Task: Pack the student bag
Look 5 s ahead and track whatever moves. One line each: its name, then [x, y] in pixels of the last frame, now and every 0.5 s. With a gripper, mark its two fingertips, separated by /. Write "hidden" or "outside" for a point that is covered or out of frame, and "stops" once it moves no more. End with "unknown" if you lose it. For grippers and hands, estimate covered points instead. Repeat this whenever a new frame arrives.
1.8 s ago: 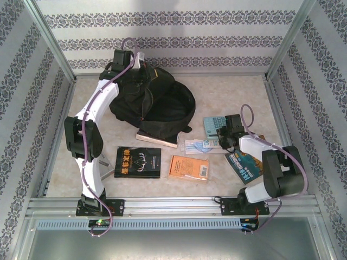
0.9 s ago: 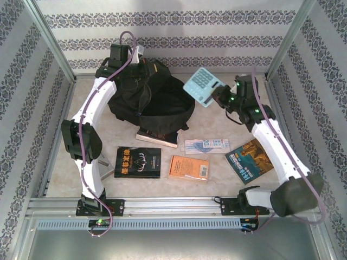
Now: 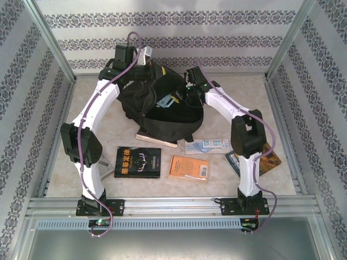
black backpack: [160, 102] [152, 95] [153, 97] stops
light blue calculator: [163, 98] [153, 93] [157, 92] [159, 92] hidden hidden hidden hidden hidden hidden hidden
grey compass case: [99, 164] [99, 164] [99, 164] [99, 164] [99, 164] [99, 164] [99, 164] [99, 164] [105, 161] stops
robot's left gripper: [164, 73]/[165, 72] [161, 69]/[162, 68] [155, 70]/[155, 70] [152, 75]/[159, 70] [106, 100]/[124, 90] [83, 155]/[100, 142] [90, 161]/[105, 148] [90, 161]/[106, 148] [98, 152]/[112, 139] [97, 148]/[117, 144] [95, 154]/[115, 150]
robot's right gripper: [173, 97]/[174, 98] [155, 86]/[164, 97] [170, 87]/[181, 92] [174, 126]/[188, 124] [183, 123]/[199, 122] [183, 130]/[199, 128] [185, 126]/[200, 126] stops

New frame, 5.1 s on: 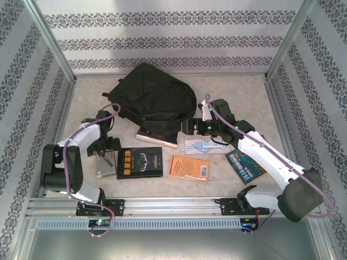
grey compass case: [106, 160] [107, 161] [109, 158] [116, 142] [123, 137] [131, 135] [138, 132] [147, 129] [193, 118] [225, 118] [235, 121]
robot's left gripper: [96, 154]/[115, 150] [99, 155]/[118, 149] [96, 152]/[112, 146] [97, 135]/[111, 125] [111, 133]/[121, 120] [121, 134]/[129, 122] [121, 134]/[130, 121] [120, 133]/[132, 118] [137, 117]/[157, 114] [159, 97]/[178, 101] [172, 104]/[188, 111]
robot's right gripper: [183, 126]/[198, 126] [183, 127]/[197, 126] [183, 127]/[197, 126] [171, 128]/[183, 127] [146, 141]/[158, 136] [137, 142]/[147, 136] [140, 145]/[143, 143] [146, 143]/[150, 141] [187, 126]/[191, 126] [222, 125]/[227, 128] [229, 129]/[234, 132]

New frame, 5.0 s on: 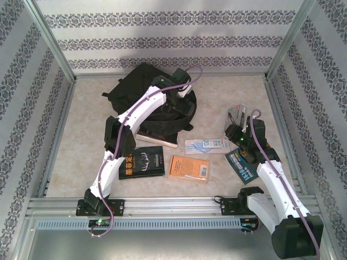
black backpack: [153, 100] [153, 100] [153, 100] [153, 100] [153, 100] [153, 100] [154, 102] [154, 103] [155, 105] [155, 108] [153, 108]
light blue calculator: hidden hidden hidden hidden hidden hidden hidden hidden [161, 99] [158, 102] [157, 105]
grey compass case: [235, 121] [232, 122] [230, 123] [229, 124] [228, 124] [227, 125] [221, 121] [213, 116] [206, 112] [186, 114] [167, 112]
robot's left gripper: [173, 104]/[188, 111] [171, 113]/[184, 120] [171, 108]/[180, 113] [170, 109]/[178, 113] [171, 109]/[181, 114] [171, 110]/[181, 115] [171, 110]/[182, 116] [175, 113]/[175, 113] [159, 91]/[159, 91] [148, 95]/[148, 95] [149, 94]/[149, 94]
robot's right gripper: [229, 129]/[234, 132] [227, 130]/[231, 134] [225, 130]/[230, 133] [224, 131]/[228, 134] [223, 131]/[228, 135] [223, 132]/[227, 135] [222, 131]/[227, 134] [222, 131]/[227, 134] [203, 121]/[208, 123] [183, 119]/[187, 122] [168, 116]/[171, 121]

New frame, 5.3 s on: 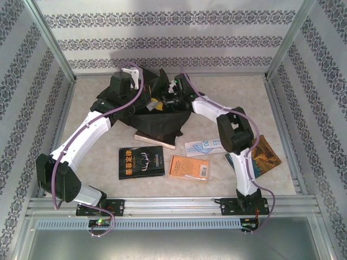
black backpack: [149, 102] [138, 100] stops
grey compass case: [151, 103] [147, 99] [158, 99] hidden hidden hidden hidden hidden hidden hidden hidden
clear ruler set pack: [207, 147] [207, 147] [207, 147] [207, 147] [207, 147] [207, 147] [206, 147] [206, 146] [204, 145] [199, 139] [197, 135]
robot's left gripper: [148, 89]/[148, 89] [137, 84]/[137, 84] [143, 87]/[143, 87] [164, 101]/[171, 101] [199, 117]/[208, 121] [198, 133]/[208, 135] [197, 137]/[206, 139] [196, 137]/[205, 138] [195, 137]/[203, 138] [189, 133]/[197, 133] [189, 133]/[197, 132]
robot's right gripper: [150, 99]/[153, 105] [151, 91]/[162, 99] [178, 104]/[190, 107] [208, 141]/[217, 149] [213, 150]/[217, 159] [212, 146]/[216, 156] [212, 146]/[216, 156] [211, 147]/[216, 156] [210, 145]/[215, 154] [206, 122]/[210, 130] [208, 120]/[213, 128]

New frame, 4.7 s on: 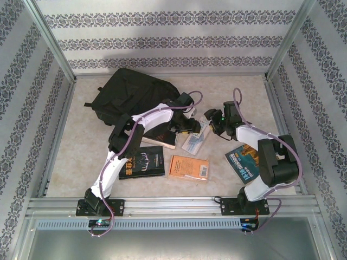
clear ruler set pack: [197, 135] [197, 135] [197, 135] [195, 134] [194, 133] [194, 132] [198, 131] [205, 129] [200, 123] [199, 126] [199, 129]
robot's left gripper: [189, 133]/[197, 133] [189, 133]/[197, 132] [189, 133]/[197, 132] [188, 133]/[196, 132] [187, 132]/[195, 131] [188, 132]/[194, 131] [189, 131]/[195, 130] [186, 107]/[196, 107] [163, 100]/[173, 102] [163, 116]/[171, 119] [166, 117]/[166, 117]
robot's right gripper: [206, 115]/[210, 124] [206, 125]/[212, 132] [204, 131]/[210, 137] [200, 128]/[205, 135] [198, 127]/[203, 134] [198, 125]/[201, 130] [198, 128]/[199, 129] [208, 125]/[208, 126] [202, 118]/[202, 118] [201, 122]/[201, 123] [200, 125]/[201, 125]

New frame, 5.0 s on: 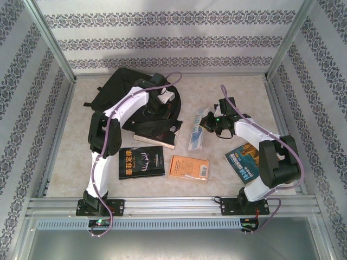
clear ruler set pack: [199, 129] [194, 120] [174, 108] [156, 98] [154, 97] [159, 105] [156, 97] [148, 100] [148, 102] stops
robot's left gripper: [166, 117]/[166, 117] [147, 97]/[147, 97] [142, 98]/[142, 98] [141, 98]/[146, 97] [141, 92]/[147, 89] [144, 89]/[144, 89] [145, 81]/[145, 81] [147, 79]/[148, 79] [142, 82]/[143, 81] [147, 93]/[147, 93] [153, 98]/[153, 98]
robot's right gripper: [200, 125]/[201, 125] [196, 116]/[197, 116] [185, 93]/[185, 94] [159, 93]/[159, 93] [156, 92]/[156, 92] [162, 99]/[163, 100] [157, 91]/[157, 92] [145, 92]/[147, 95] [147, 93]/[160, 102] [185, 111]/[199, 115] [237, 137]/[250, 147]

